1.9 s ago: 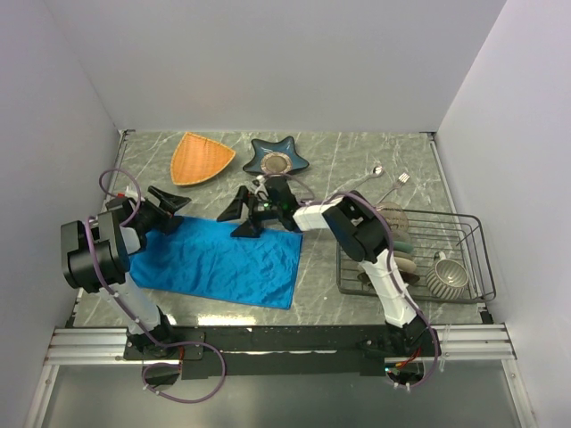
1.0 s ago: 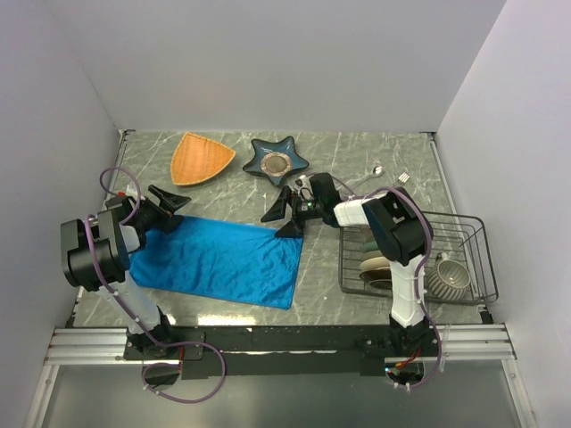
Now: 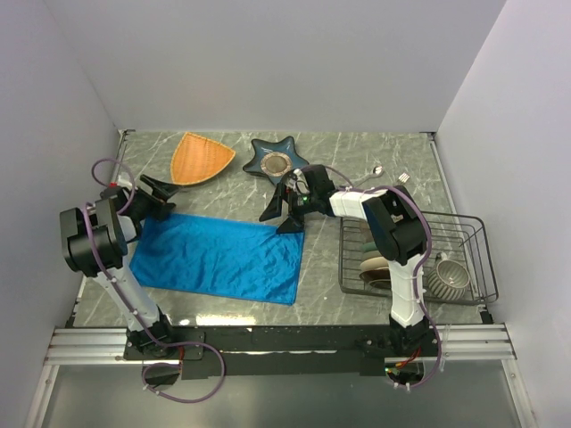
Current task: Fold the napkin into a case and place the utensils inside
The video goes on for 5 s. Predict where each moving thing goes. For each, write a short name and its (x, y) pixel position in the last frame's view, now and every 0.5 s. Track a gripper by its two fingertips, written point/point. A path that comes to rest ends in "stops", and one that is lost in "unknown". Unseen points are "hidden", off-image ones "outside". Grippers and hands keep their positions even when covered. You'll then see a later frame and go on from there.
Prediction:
blue cloth napkin: (219, 257) (219, 255) (219, 255) (219, 255) (219, 255) (219, 255) (226, 251) (206, 251) (196, 253) (190, 254) (190, 254)
robot's left gripper: (174, 204)/(181, 187) (151, 191)/(164, 177) (140, 188)/(163, 183) (146, 206)/(171, 201) (144, 207)/(169, 202) (142, 208)/(168, 202) (143, 212)/(168, 205) (125, 205)/(148, 192) (115, 210)/(138, 196) (115, 213)/(139, 198) (122, 216)/(145, 203)
robot's right gripper: (261, 220)/(277, 231) (258, 211)/(275, 221) (276, 217)/(295, 220) (295, 253)/(309, 255) (296, 261)/(305, 262) (297, 260)/(297, 260) (292, 231)/(292, 231) (230, 218)/(230, 218) (187, 235)/(187, 235) (176, 241)/(176, 241) (162, 228)/(183, 240)

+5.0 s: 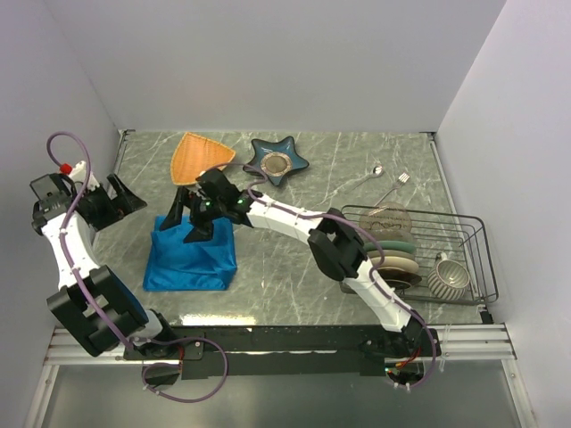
robot's left gripper: (122, 216)/(145, 203) (143, 229)/(156, 226) (153, 240)/(165, 236) (160, 235)/(172, 232) (158, 231)/(170, 228) (149, 229)/(162, 225) (147, 232)/(157, 229) (146, 235)/(150, 233) (144, 239)/(152, 237) (146, 240)/(153, 237) (150, 238)/(152, 237)
robot's right gripper: (162, 228)/(184, 240) (226, 229)/(228, 230) (223, 251)/(225, 250) (204, 260)/(216, 259) (200, 259)/(210, 256) (203, 262)/(203, 262) (203, 279)/(203, 279) (200, 285)/(200, 285) (205, 292)/(205, 292) (207, 299)/(206, 286) (217, 253)/(221, 243)

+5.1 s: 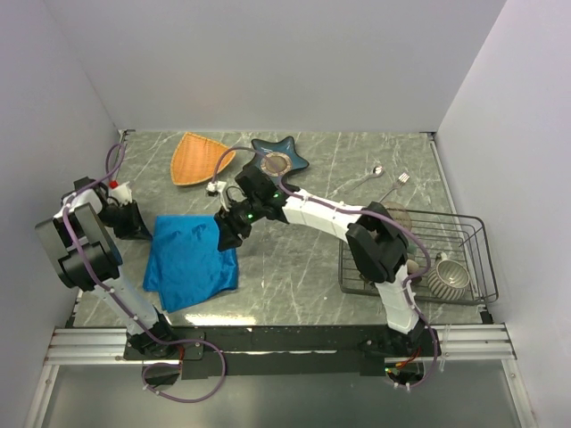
robot's left gripper: (151, 237)/(151, 237) (147, 226)/(150, 225) (152, 239)/(159, 236) (153, 230)/(153, 230) (155, 219)/(155, 219) (157, 212)/(157, 212) (164, 209)/(164, 209) (166, 210)/(166, 210) (167, 209)/(167, 209) stops
robot's right gripper: (218, 250)/(223, 240) (225, 241)/(230, 232) (227, 242)/(232, 234) (227, 242)/(232, 233) (227, 242)/(233, 234) (230, 245)/(236, 237) (228, 218)/(235, 212) (223, 216)/(233, 210) (220, 217)/(229, 211) (224, 219)/(231, 213) (229, 219)/(231, 217)

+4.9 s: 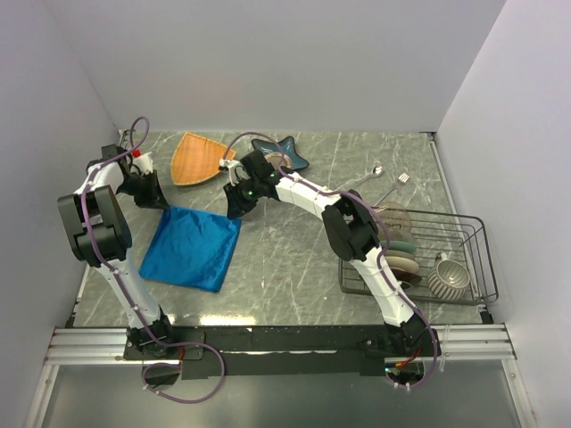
blue cloth napkin: (191, 249) (192, 248) (194, 246) (196, 245) (203, 240) (213, 233) (213, 233) (238, 235) (259, 236) (260, 236) (264, 242)
robot's left gripper: (170, 207)/(170, 207) (174, 205)/(174, 205) (163, 203)/(176, 199) (155, 207)/(164, 204) (153, 213)/(161, 210) (159, 222)/(171, 220) (163, 234)/(179, 235) (196, 248)/(208, 253) (218, 223)/(229, 228) (209, 202)/(221, 205) (227, 233)/(234, 236)
robot's right gripper: (228, 218)/(230, 216) (233, 219)/(233, 219) (237, 220)/(237, 220) (238, 219)/(238, 219) (244, 212)/(244, 212) (239, 211)/(256, 199) (256, 203)/(276, 196) (274, 211)/(294, 208) (278, 213)/(298, 208) stops

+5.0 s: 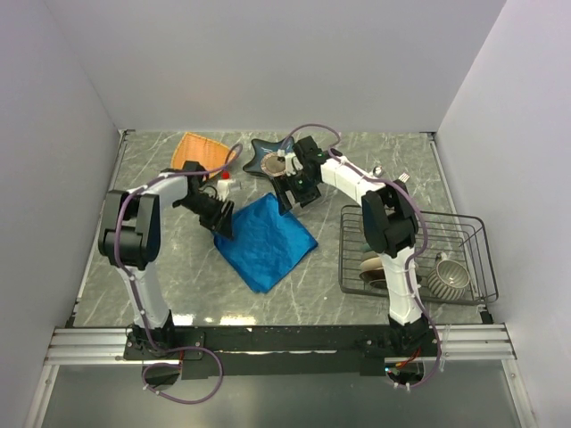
blue cloth napkin: (264, 243) (262, 247) (262, 247) (262, 247) (257, 255) (251, 262) (251, 261) (250, 260) (249, 258) stops
robot's left gripper: (227, 236)/(234, 239) (224, 241)/(233, 246) (229, 204)/(235, 205) (244, 207)/(248, 208) (237, 219)/(240, 220) (227, 221)/(231, 223) (228, 227)/(233, 229) (232, 231)/(233, 232) (234, 217)/(234, 217) (232, 221)/(232, 221) (226, 215)/(235, 218)
robot's right gripper: (281, 214)/(301, 206) (270, 223)/(285, 214) (274, 214)/(285, 209) (270, 206)/(280, 203) (259, 215)/(262, 214) (248, 224)/(255, 221) (253, 218)/(261, 215) (251, 220)/(257, 218) (250, 221)/(257, 219) (250, 221)/(257, 219) (259, 218)/(273, 212)

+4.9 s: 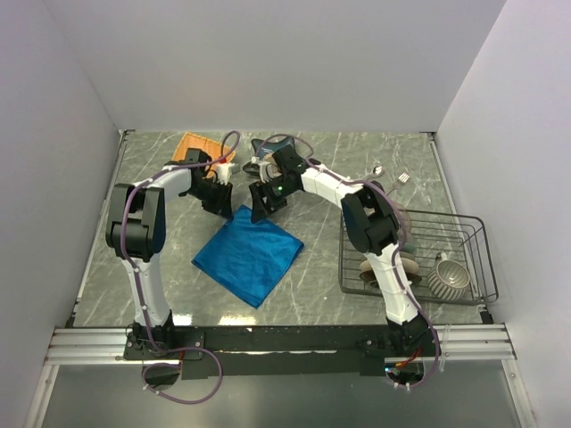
blue cloth napkin: (248, 256) (248, 256) (248, 256) (249, 253) (251, 247) (252, 245) (253, 245) stops
robot's left gripper: (231, 218)/(233, 219) (217, 187)/(230, 186) (263, 208)/(267, 202) (258, 216)/(262, 209) (205, 188)/(214, 183) (189, 235)/(191, 236) (214, 255)/(215, 257) (207, 235)/(210, 245) (224, 264)/(224, 275) (220, 269)/(220, 269) (215, 272)/(215, 272)
robot's right gripper: (253, 221)/(264, 216) (270, 209)/(285, 206) (256, 233)/(271, 239) (262, 237)/(278, 247) (255, 222)/(273, 223) (259, 224)/(272, 222) (286, 221)/(298, 220) (287, 223)/(298, 222) (285, 224)/(296, 222) (283, 231)/(293, 229) (276, 243)/(285, 241)

